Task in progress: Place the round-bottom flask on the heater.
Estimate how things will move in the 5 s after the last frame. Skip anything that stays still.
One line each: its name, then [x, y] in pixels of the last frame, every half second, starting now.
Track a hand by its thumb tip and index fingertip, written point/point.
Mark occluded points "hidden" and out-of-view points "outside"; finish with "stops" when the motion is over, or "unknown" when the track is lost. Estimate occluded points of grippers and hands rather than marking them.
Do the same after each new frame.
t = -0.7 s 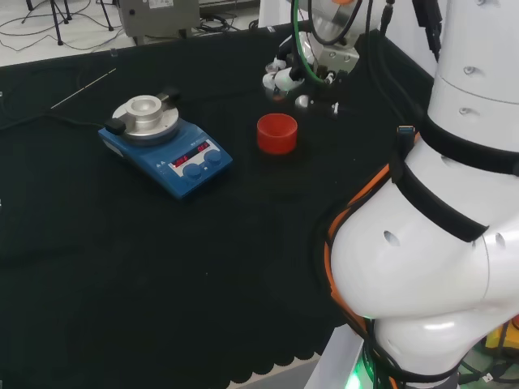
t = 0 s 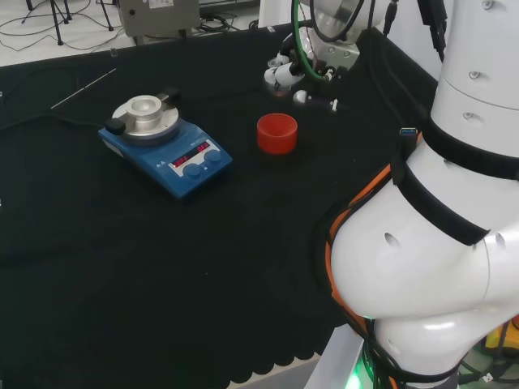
clear glass round-bottom flask: [277, 80] [249, 74] [219, 68] [189, 68] [168, 70] [153, 73] [141, 80] [141, 88] [143, 91] [142, 93] [142, 96]
five-fingered robot hand: [278, 77]/[277, 62] [251, 70]/[247, 55] [221, 64]/[217, 49] [192, 64]/[187, 49] [172, 66]/[165, 50] [157, 68]/[150, 53] [145, 74]/[138, 60] [145, 80]/[137, 66] [147, 83]/[140, 69] [148, 85]/[141, 72] [149, 88]/[141, 75]

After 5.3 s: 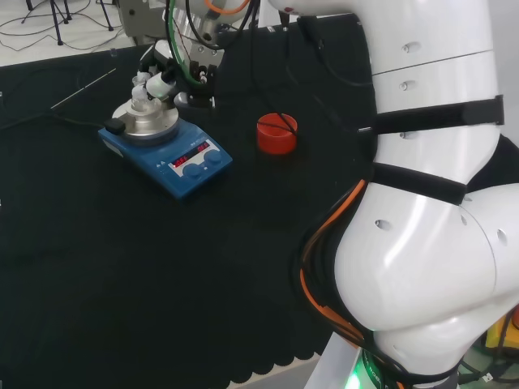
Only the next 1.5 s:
five-fingered robot hand: [149, 89]/[141, 77] [148, 89]/[139, 71] [147, 88]/[137, 65] [147, 88]/[135, 61]

